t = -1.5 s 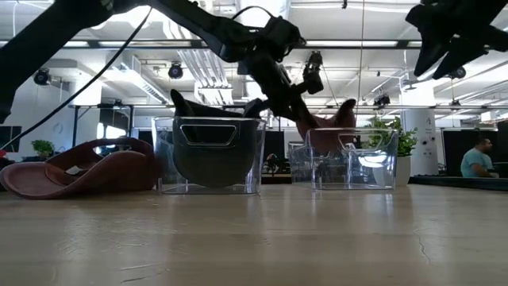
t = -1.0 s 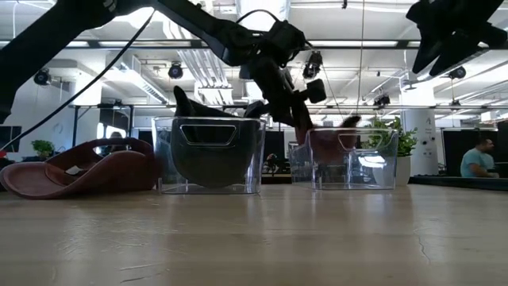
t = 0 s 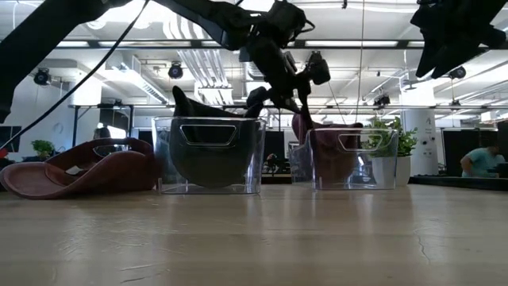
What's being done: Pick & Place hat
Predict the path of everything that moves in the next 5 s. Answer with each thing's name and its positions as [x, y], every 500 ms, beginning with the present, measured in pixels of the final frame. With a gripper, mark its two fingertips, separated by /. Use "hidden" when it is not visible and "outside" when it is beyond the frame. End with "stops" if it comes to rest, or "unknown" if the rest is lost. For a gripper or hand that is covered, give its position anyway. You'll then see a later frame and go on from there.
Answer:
robot's left gripper: [299, 106]/[306, 103] [289, 103]/[296, 100] [293, 73]/[300, 70] [206, 77]/[211, 78] [112, 90]/[121, 94] [107, 118]/[112, 123] [97, 122]/[101, 128] [88, 123]/[98, 133] [97, 143]/[112, 151] [105, 153]/[122, 161] [93, 166]/[102, 172]
robot's right gripper: [418, 78]/[432, 79] [420, 76]/[433, 77] [421, 75]/[433, 76] [427, 79]/[437, 80] [426, 80]/[434, 82] [424, 81]/[436, 84] [426, 87]/[439, 90] [438, 100]/[451, 101] [422, 93]/[433, 96] [421, 94]/[431, 96] [421, 97]/[431, 100]

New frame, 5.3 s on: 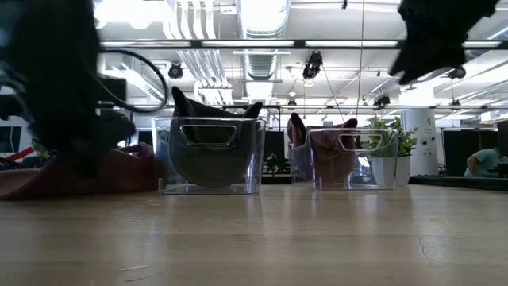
maroon baseball cap: [76, 172] [91, 175] [134, 122] [194, 55] [234, 63] [274, 71] [308, 91] [334, 131] [346, 155] [336, 157] [327, 158]
robot's left gripper: [89, 169]/[90, 170] outside outside outside outside outside outside [292, 77]/[292, 78] [268, 105]/[268, 106] [252, 114]/[252, 115] [251, 115]/[250, 116]
robot's right gripper: [394, 80]/[401, 87] [356, 90]/[364, 104] [381, 60]/[378, 92] [420, 44]/[415, 69] [422, 43]/[420, 69] [429, 118]/[441, 136] [367, 88]/[382, 126] [322, 133]/[337, 168] [297, 166]/[313, 189] [310, 90]/[309, 119] [347, 101]/[336, 117]

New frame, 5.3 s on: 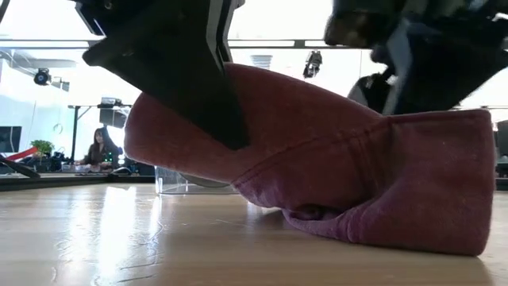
maroon baseball cap: [321, 159] [329, 159] [337, 159] [345, 159] [358, 158] [363, 153] [378, 135] [383, 129] [386, 129] [388, 133] [398, 128]
robot's left gripper: [250, 116]/[250, 117] [270, 121]/[270, 122] [277, 117]/[277, 118] [277, 117]/[277, 118] [290, 113]/[291, 114] [293, 111]/[294, 113] [308, 88]/[309, 89] [323, 76]/[324, 76] [322, 83]/[323, 84] [324, 97]/[325, 98] [345, 93]/[347, 93]
robot's right gripper: [392, 155]/[368, 166] [347, 204]/[322, 200] [355, 178]/[324, 176] [429, 155]/[380, 153] [403, 193]/[359, 186] [412, 149]/[366, 150] [420, 150]/[369, 157] [433, 145]/[377, 151] [430, 95]/[383, 105] [496, 78]/[437, 94] outside/[506, 111]

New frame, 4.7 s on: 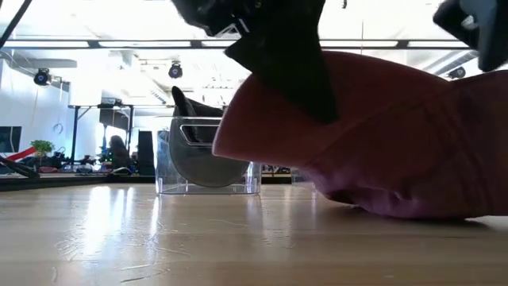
maroon baseball cap: [389, 135] [405, 123] [421, 119] [413, 123] [401, 118] [362, 92] [330, 60] [319, 34] [325, 23] [331, 16] [336, 15]
robot's left gripper: [330, 97]/[332, 98] [367, 81]/[369, 82] [386, 74]/[389, 74] [381, 78]/[384, 79] [374, 74]/[376, 74] [323, 73]/[326, 73] [284, 49]/[285, 49] [291, 19]/[292, 20] [280, 11]/[280, 13] [281, 5]/[281, 6] [283, 1]/[284, 2]
robot's right gripper: outside/[479, 72] outside/[501, 112] outside/[504, 114] outside/[500, 90] outside/[501, 46] outside [491, 39]/outside [379, 24]/[402, 67] outside/[395, 27] outside/[375, 5] outside/[378, 28]

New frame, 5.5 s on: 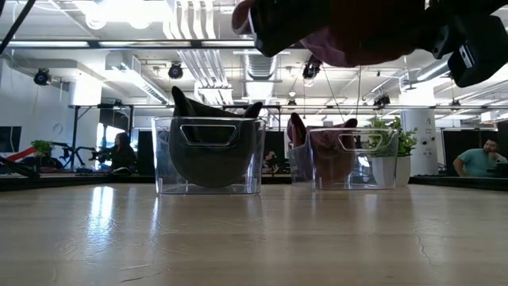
maroon baseball cap: [341, 14] [348, 34] [353, 56] [354, 76] [340, 59] [360, 53] [371, 50] [367, 70] [353, 107] [346, 124] [342, 135]
robot's left gripper: [310, 1]/[311, 2] [319, 12]/[320, 14] [328, 21]/[331, 25] [315, 14]/[325, 21] [240, 71]/[245, 76] [218, 68]/[222, 69] [261, 83]/[271, 78] [297, 87]/[314, 76] [343, 98]/[359, 88] [314, 115]/[321, 110] [281, 98]/[288, 91]
robot's right gripper: [348, 13]/[359, 46] [348, 31]/[355, 53] [355, 54]/[356, 55] [366, 83]/[366, 84] [369, 59]/[369, 60] [390, 52]/[390, 52] [397, 48]/[397, 48] [384, 63]/[384, 63] [364, 100]/[364, 100] [342, 119]/[342, 120] [350, 140]/[350, 140]

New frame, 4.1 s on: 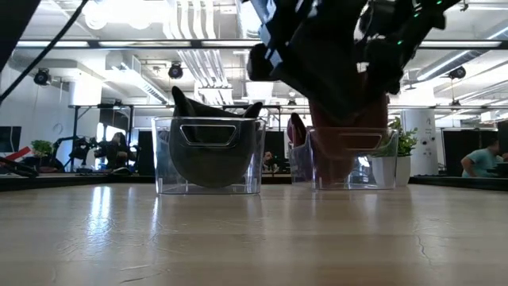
maroon baseball cap: [349, 115] [345, 126] [341, 137] [337, 148] stops
robot's left gripper: [344, 102]/[357, 93] [303, 118]/[310, 113] [275, 91]/[281, 84] [255, 82]/[261, 73] [264, 75]/[270, 65] [266, 75]/[272, 66] [269, 72]/[276, 62] [276, 63]/[284, 51] outside outside outside
robot's right gripper: [360, 105]/[360, 105] [342, 123]/[342, 123] [349, 142]/[349, 142] [348, 146]/[349, 147] [347, 136]/[349, 138] [355, 119]/[358, 122] [362, 104]/[366, 108] [366, 80]/[368, 87] [404, 48]/[402, 66] outside outside/[422, 30]

